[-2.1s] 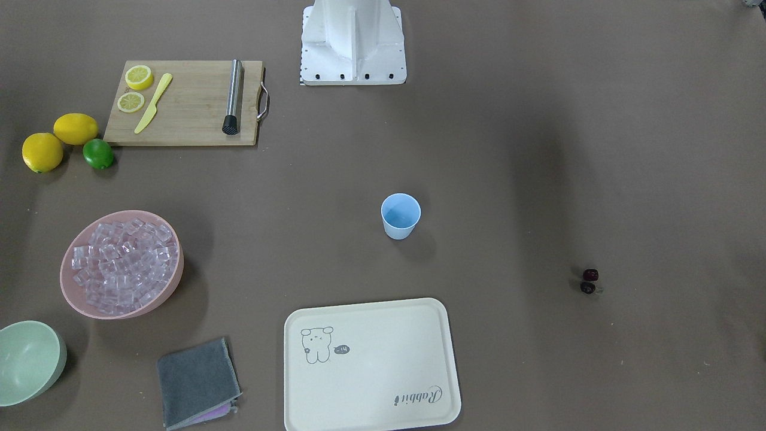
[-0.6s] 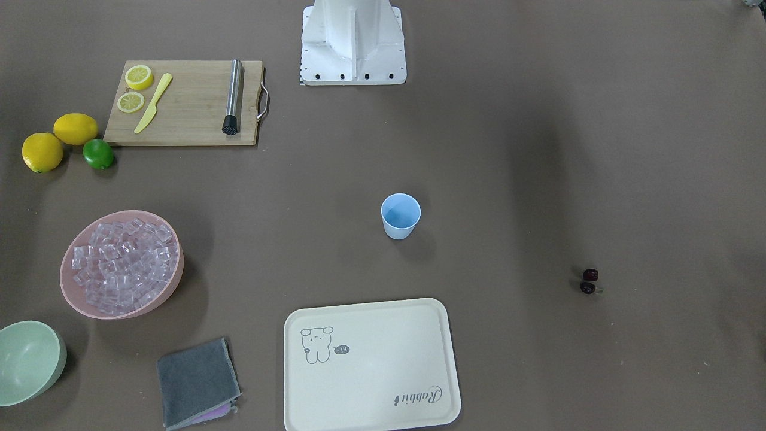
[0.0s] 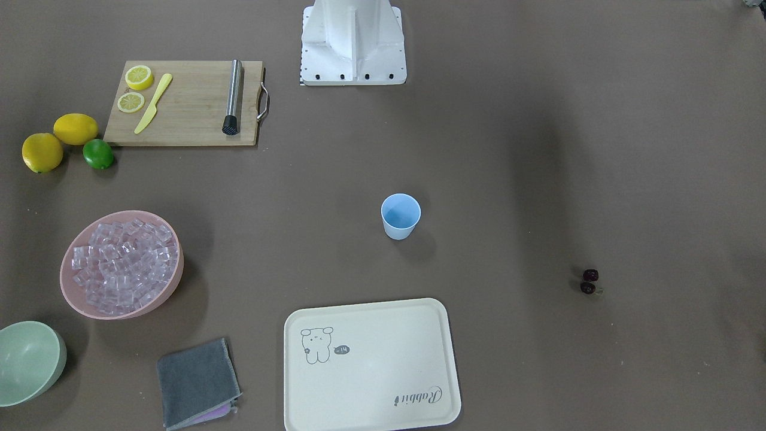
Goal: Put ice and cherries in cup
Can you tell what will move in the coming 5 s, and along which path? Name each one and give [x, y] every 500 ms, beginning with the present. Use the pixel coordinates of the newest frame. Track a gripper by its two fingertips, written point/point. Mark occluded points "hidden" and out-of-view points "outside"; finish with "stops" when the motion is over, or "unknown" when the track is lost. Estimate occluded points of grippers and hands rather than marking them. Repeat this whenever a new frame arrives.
clear ice cube: [148, 260] [148, 260] [148, 260] [148, 260] [148, 260] [148, 260] [148, 260] [148, 260] [148, 261] [157, 259] [225, 246]
robot's right gripper: outside [62, 234]/[3, 258] [145, 253]/[96, 275] [157, 250]/[110, 272] [162, 253]/[118, 274] [167, 251]/[124, 272] [170, 251]/[129, 271] [166, 254]/[136, 269] [163, 256]/[139, 267] [157, 259]/[145, 265] [147, 262]/[135, 268]

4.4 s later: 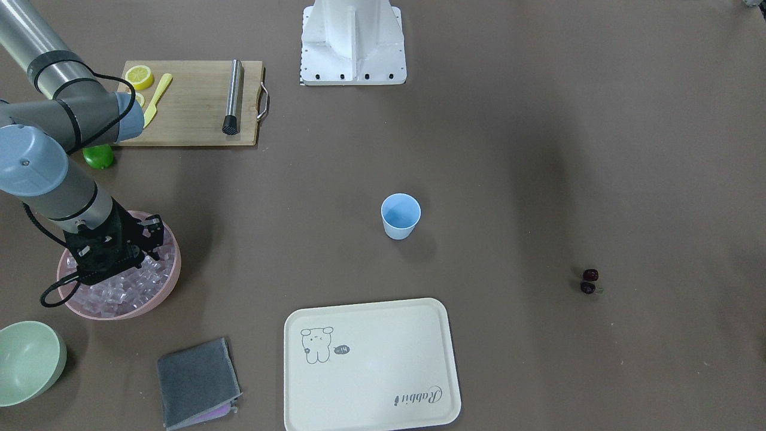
clear ice cube: [147, 261] [215, 248] [283, 235] [351, 222] [374, 218] [396, 215] [401, 218] stops
robot's right gripper: [158, 259]/[143, 266] [149, 262]/[138, 268] [189, 253]/[176, 259] [352, 217]/[340, 222] [400, 201]/[389, 205] [405, 203]/[395, 207] [422, 195]/[382, 211] [302, 228]/[254, 252] [179, 249]/[130, 277] [151, 264]/[100, 293] [136, 271]/[85, 300]

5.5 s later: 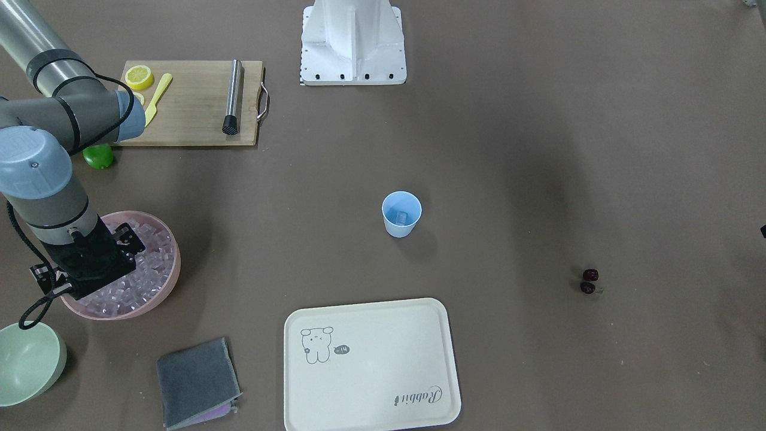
clear ice cube: [127, 271] [127, 271] [127, 271] [127, 271] [130, 264] [133, 258] [165, 244] [315, 203] [364, 205] [405, 208] [400, 217]
robot's right gripper: [132, 270]/[81, 298] [139, 265]/[90, 293] [141, 265]/[93, 293] [137, 271]/[102, 292] [128, 278]/[113, 287] [125, 278]/[110, 287] [170, 242]/[153, 251] [333, 201]/[318, 207] [410, 204]/[397, 209] [417, 204]/[398, 212] [352, 216]/[313, 231]

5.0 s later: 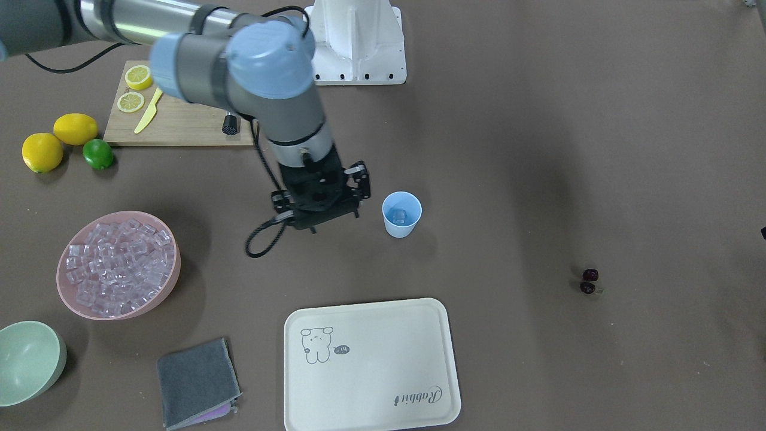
robot's left gripper: outside outside outside outside outside outside/[764, 237] stops
robot's right gripper: [359, 216]/[321, 230] [173, 232]/[131, 251] [147, 250]/[106, 268] [148, 279]/[110, 297] [143, 286]/[104, 305] [134, 289]/[98, 307] [126, 288]/[89, 306] [128, 282]/[90, 300] [124, 284]/[98, 297] [122, 286]/[105, 295] [122, 283]/[105, 292]

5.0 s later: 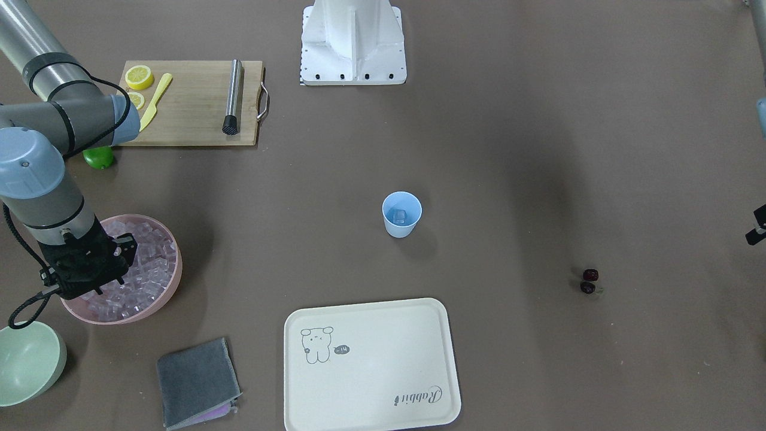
clear ice cube: [110, 286] [205, 242] [300, 198] [375, 168] [388, 187] [400, 206] [403, 215] stops
robot's left gripper: outside/[760, 240] outside/[760, 240] outside/[757, 242] outside/[750, 248] outside/[742, 247] outside/[739, 247] outside/[730, 249] [707, 276]/[658, 263] [653, 289]/[605, 276] [630, 292]/[584, 279] [621, 293]/[577, 280]
robot's right gripper: [122, 283]/[105, 292] [147, 251]/[127, 259] [317, 188]/[300, 194] [406, 175]/[390, 180] [418, 202]/[403, 207] [413, 208]/[398, 214] [423, 204]/[387, 216] [341, 233]/[295, 254] [176, 248]/[126, 276] [69, 231]/[15, 261] [1, 213]/outside

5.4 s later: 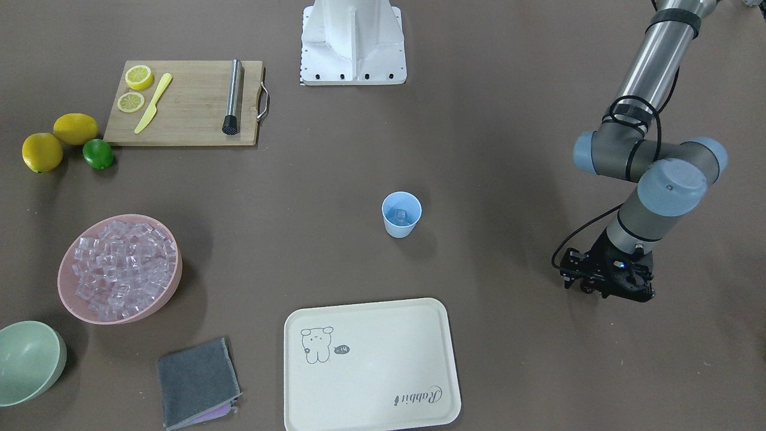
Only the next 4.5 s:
pair of dark red cherries: [589, 281] [564, 281] [539, 281] [494, 264] [429, 231] [402, 215] [404, 212] [405, 213] [405, 216] [405, 219]
robot's left gripper: [610, 291]/[571, 280] [593, 289]/[579, 286] [572, 286]/[561, 283] [500, 262]/[489, 260] [421, 218]/[410, 216] [421, 215]/[410, 213] [421, 211]/[410, 210] [418, 206]/[401, 203] [446, 209]/[404, 203] [557, 230]/[514, 223]

